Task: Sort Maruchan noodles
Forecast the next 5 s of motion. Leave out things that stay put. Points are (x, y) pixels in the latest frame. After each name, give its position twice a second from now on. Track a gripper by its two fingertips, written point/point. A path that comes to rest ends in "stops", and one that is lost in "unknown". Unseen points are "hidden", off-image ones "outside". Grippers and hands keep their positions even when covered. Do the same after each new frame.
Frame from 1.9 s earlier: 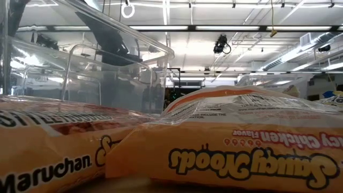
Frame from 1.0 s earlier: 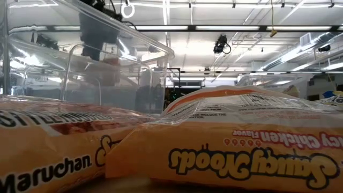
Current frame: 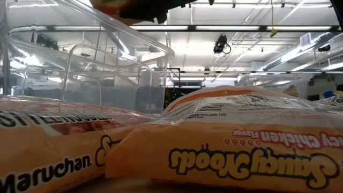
orange Maruchan ramen packet: (116, 8) (118, 5) (128, 5) (131, 1) (130, 4) (113, 35) (104, 76) (108, 98) hidden hidden hidden
robot's left gripper: outside (118, 3)/(118, 2) outside outside (130, 6)/outside (107, 42)/(105, 41) (97, 86)/(94, 87) (103, 104)/(101, 104) (103, 110)/(101, 112) (108, 100)/(109, 104) (107, 95)/(108, 99)
robot's right gripper: (121, 13)/(123, 8) (118, 3)/(121, 4) outside/(130, 2) outside outside outside outside outside outside outside outside/(175, 14)

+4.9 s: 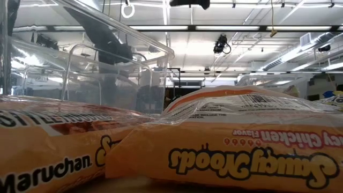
red-orange ramen packet: hidden hidden hidden hidden (175, 87) (172, 19) (87, 14) (87, 18) (93, 16) stops
robot's left gripper: (107, 97)/(108, 101) (102, 80)/(105, 84) (112, 52)/(116, 49) (112, 29)/(113, 24) (119, 21)/(120, 15) (136, 4)/outside outside outside outside outside outside
robot's right gripper: outside/(171, 5) (181, 56)/(187, 59) (185, 109)/(188, 104) (185, 123)/(186, 118) (183, 77)/(184, 77) (179, 6)/(179, 6) outside outside outside outside outside

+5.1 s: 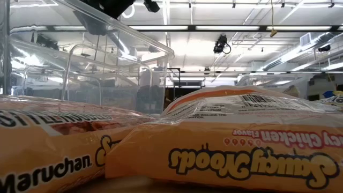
red-orange ramen packet: (94, 15) (96, 4) (114, 31) (115, 78) hidden hidden hidden hidden hidden hidden hidden
robot's left gripper: outside outside (132, 29)/(133, 25) (107, 69)/(106, 69) (104, 93)/(102, 94) (109, 100)/(106, 101) (109, 99)/(105, 101) (108, 98)/(106, 101) (107, 87)/(107, 89) (113, 69)/(115, 67) (108, 83)/(111, 81)
robot's right gripper: outside outside outside outside outside outside outside (204, 26)/(211, 32) (204, 75)/(209, 73) (207, 104)/(212, 101) (189, 100)/(195, 100)

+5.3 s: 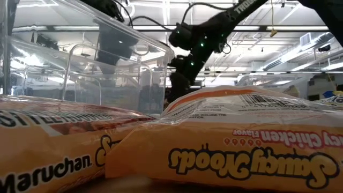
robot's left gripper: (108, 80)/(111, 77) (107, 60)/(111, 57) (103, 48)/(108, 45) (101, 47)/(105, 43) (94, 31)/(98, 27) (89, 20)/(93, 15) (91, 17)/(95, 11) (94, 14)/(98, 7) stops
robot's right gripper: (168, 100)/(172, 98) (165, 120)/(169, 117) (167, 119)/(169, 117) (172, 122)/(172, 122) (158, 115)/(164, 115) (161, 113)/(173, 113) (160, 122)/(169, 122) (156, 125)/(164, 125) (157, 122)/(163, 123) (156, 112)/(156, 112) (178, 105)/(180, 104)

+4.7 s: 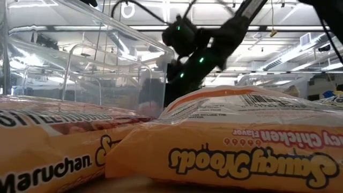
red and yellow beef ramen packet: hidden hidden hidden hidden (186, 56) (192, 9) (193, 24) (194, 38) (191, 54) (187, 63) (190, 59)
clear plastic bin: (86, 72) (81, 71) (80, 71) (76, 71) stops
robot's left gripper: (94, 14)/(97, 8) (96, 12)/(99, 6) (94, 6)/outside outside outside outside (173, 6)/outside (196, 18)/(194, 13) (188, 38)/(185, 39) (191, 48)/(189, 52) (186, 52)/(184, 56)
robot's right gripper: (159, 107)/(159, 107) (182, 100)/(184, 99) (183, 128)/(173, 114) (174, 117)/(174, 116) (194, 47)/(194, 47) outside (201, 11)/(201, 11) (198, 19)/(198, 19) (191, 41)/(191, 41) (189, 45)/(190, 46) (187, 43)/(187, 43)

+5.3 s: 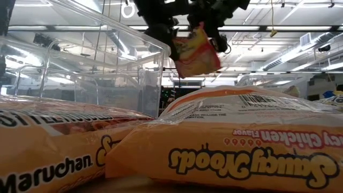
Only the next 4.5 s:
red and yellow beef ramen packet: (196, 54) (192, 53) (171, 45) (143, 35) (129, 61) (117, 81) hidden hidden hidden hidden
robot's left gripper: (180, 56)/(178, 60) (182, 57)/(179, 60) (176, 58)/(174, 59) (138, 40)/(137, 40) (110, 56)/(110, 56) (107, 75)/(107, 74) (108, 88)/(109, 88) (106, 100)/(108, 99) (106, 103)/(108, 102) (103, 102)/(105, 101)
robot's right gripper: (188, 39)/(188, 39) (186, 38)/(186, 38) (183, 36)/(184, 41) (198, 9)/(201, 19) outside/(223, 10) outside/(226, 8) outside/(229, 6) outside/(230, 4) outside/(230, 3) (220, 3)/(223, 12)

